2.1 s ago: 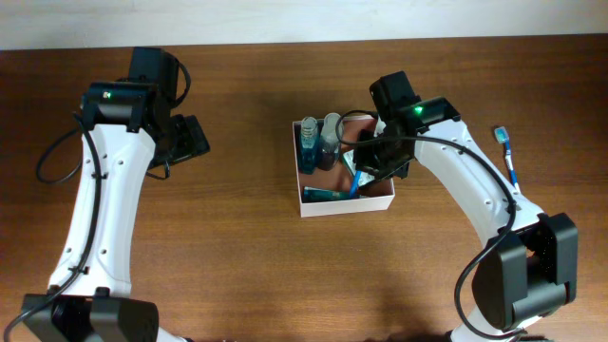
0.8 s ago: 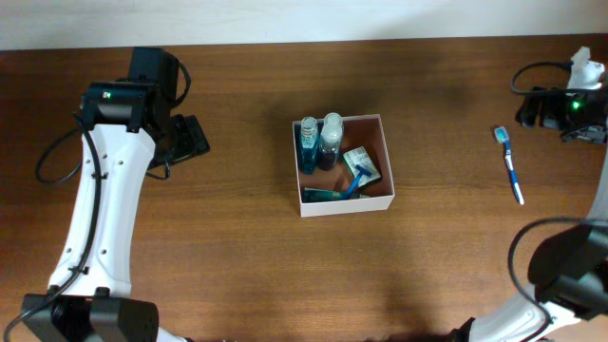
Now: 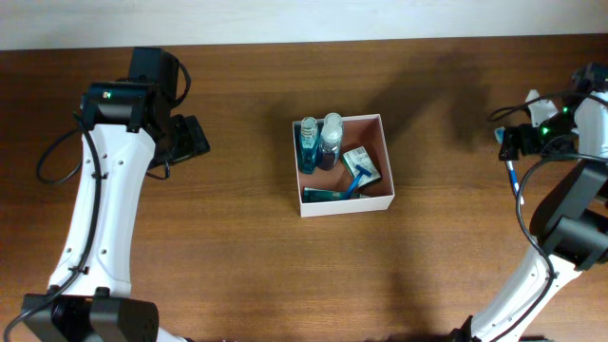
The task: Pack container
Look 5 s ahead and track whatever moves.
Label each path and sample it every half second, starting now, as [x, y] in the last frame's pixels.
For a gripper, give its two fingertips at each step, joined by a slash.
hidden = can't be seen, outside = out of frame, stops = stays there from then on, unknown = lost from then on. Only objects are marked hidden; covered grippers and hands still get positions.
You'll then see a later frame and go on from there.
blue and white toothbrush: [509, 164] [509, 164] [509, 164] [509, 164] [509, 164] [509, 164] [509, 164] [514, 166] [516, 151] [498, 138] [447, 125]
robot's right gripper: [500, 158]/[539, 159] [499, 165]/[538, 165] [495, 175]/[533, 176] [495, 177]/[534, 175] [494, 178]/[533, 176] [495, 180]/[535, 177] [495, 180]/[533, 178] [512, 179]/[519, 178] [512, 178]/[512, 178] [509, 120]/[509, 120] [419, 108]/[419, 108]

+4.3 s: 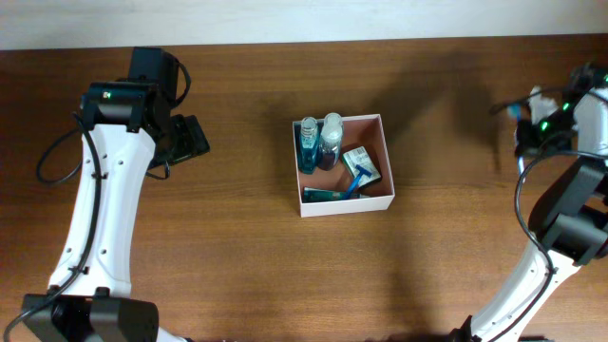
blue and white toothbrush: [518, 143] [467, 130] [417, 118] [385, 129] [369, 149] [362, 149] [354, 152] [342, 161] [334, 168] stops
robot's right gripper: [516, 150]/[516, 150] [452, 109]/[452, 109] [385, 115]/[385, 115] [393, 152]/[393, 152] [357, 161]/[357, 161] [360, 157]/[360, 157] [349, 159]/[349, 159] [346, 165]/[355, 170] [361, 161]/[377, 170] [437, 158]/[456, 165] [445, 160]/[499, 175]

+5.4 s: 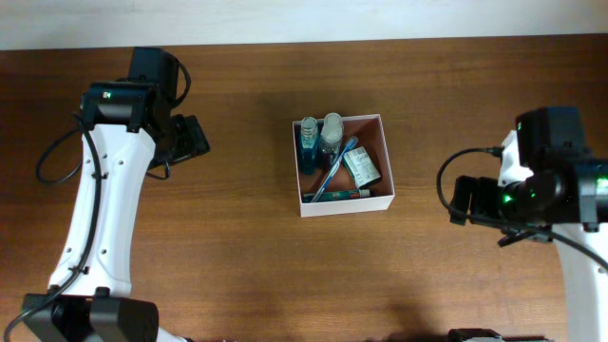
robot's right gripper: [450, 210]/[506, 223] [431, 220]/[482, 234] [430, 212]/[481, 224] [440, 216]/[493, 215] [422, 219]/[472, 207] [416, 216]/[467, 199] [415, 214]/[467, 196] [408, 220]/[457, 200] [416, 214]/[465, 202] [425, 210]/[474, 204] [434, 207]/[483, 208]

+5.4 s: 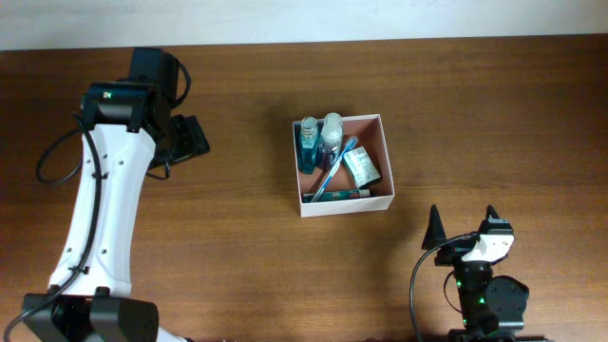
robot's left gripper: [141, 170]/[192, 151] [141, 170]/[192, 151] [141, 170]/[192, 150] [159, 156]/[209, 140] [165, 195]/[215, 189] [168, 204]/[218, 206] [170, 203]/[222, 212] [167, 206]/[219, 214] [172, 215]/[221, 221] [167, 215]/[216, 219] [167, 215]/[216, 219]

